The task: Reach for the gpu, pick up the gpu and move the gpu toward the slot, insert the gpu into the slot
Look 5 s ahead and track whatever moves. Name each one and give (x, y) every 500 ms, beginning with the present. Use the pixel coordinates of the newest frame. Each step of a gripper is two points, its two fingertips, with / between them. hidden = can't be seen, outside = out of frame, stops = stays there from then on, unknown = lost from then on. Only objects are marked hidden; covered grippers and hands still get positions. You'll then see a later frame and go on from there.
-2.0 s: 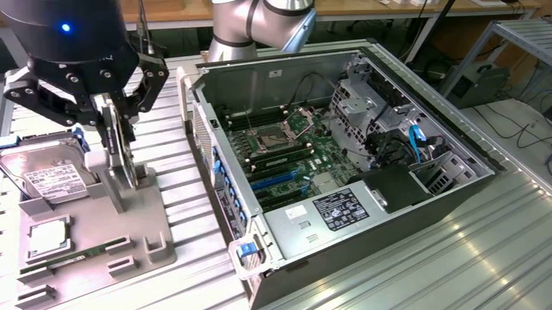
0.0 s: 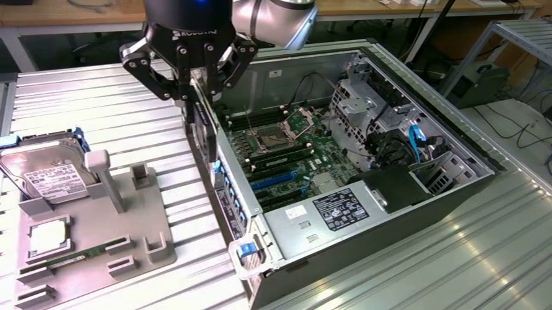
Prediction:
graphics card: (203, 120) (213, 118) (225, 115) (237, 113) (246, 111) (255, 109) (264, 107) (273, 105) (284, 103) (293, 101) (302, 99)
gripper: (208, 116)/(193, 119) (217, 114)/(203, 117) (229, 112)/(215, 115) (238, 110)/(225, 113) (247, 109)/(233, 112) (256, 107)/(243, 110) (265, 105)/(252, 108) (274, 104)/(262, 106) (284, 102)/(272, 105) (293, 100)/(281, 103) (302, 99)/(291, 101)

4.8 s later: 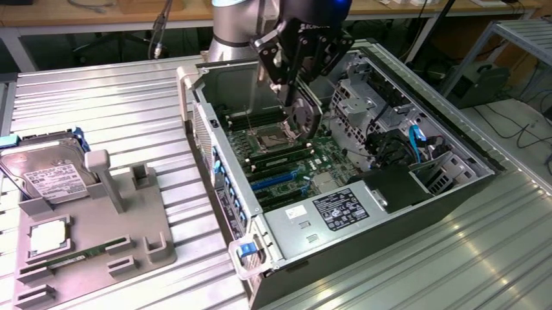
graphics card: (298, 100) (306, 99) (315, 97) (324, 95) (332, 93) (340, 92) (341, 92) stops
gripper: (298, 99)/(287, 102) (307, 98)/(296, 100) (317, 96)/(306, 99) (325, 95)/(315, 97) (334, 93)/(324, 95) (342, 92)/(332, 94) (347, 91)/(337, 93) stops

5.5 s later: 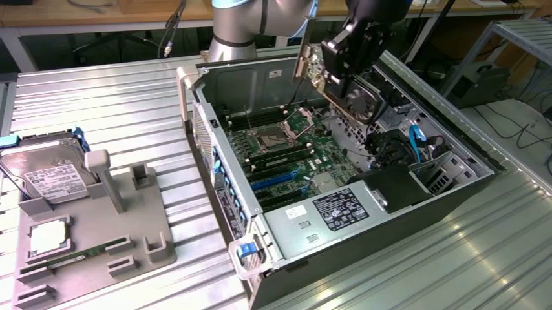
graphics card: (344, 89) (343, 88) (341, 87) (340, 85) (338, 85) (337, 84) stops

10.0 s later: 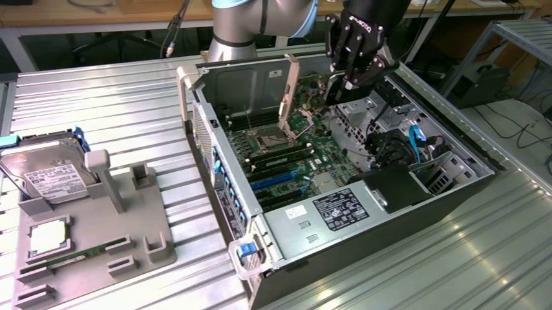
graphics card: (332, 90) (328, 92) (324, 96) (320, 100) (316, 104) (312, 108) (308, 113) (302, 118) (296, 124) (293, 128) (291, 132)
gripper: (335, 89)/(342, 97) (332, 91)/(338, 99) (329, 95)/(334, 103) (326, 99)/(332, 106) (319, 103)/(325, 111) (315, 108)/(320, 116) (312, 112)/(317, 120) (305, 118)/(310, 125) (301, 123)/(306, 131) (298, 126)/(303, 134) (296, 129)/(301, 137)

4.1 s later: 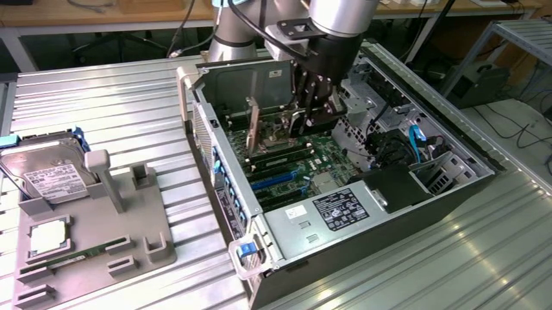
graphics card: (295, 125) (293, 129) (291, 132) (289, 136) (288, 138) (286, 141) (285, 144) (284, 147) (283, 149) (282, 152) (281, 155)
gripper: (301, 124)/(305, 131) (298, 127)/(302, 135) (296, 130)/(301, 138) (292, 135)/(296, 143) (290, 138)/(295, 146) (290, 142)/(294, 150) (290, 145)/(294, 153) (289, 147)/(293, 155) (288, 150)/(292, 157) (287, 152)/(291, 160) (286, 155)/(291, 163)

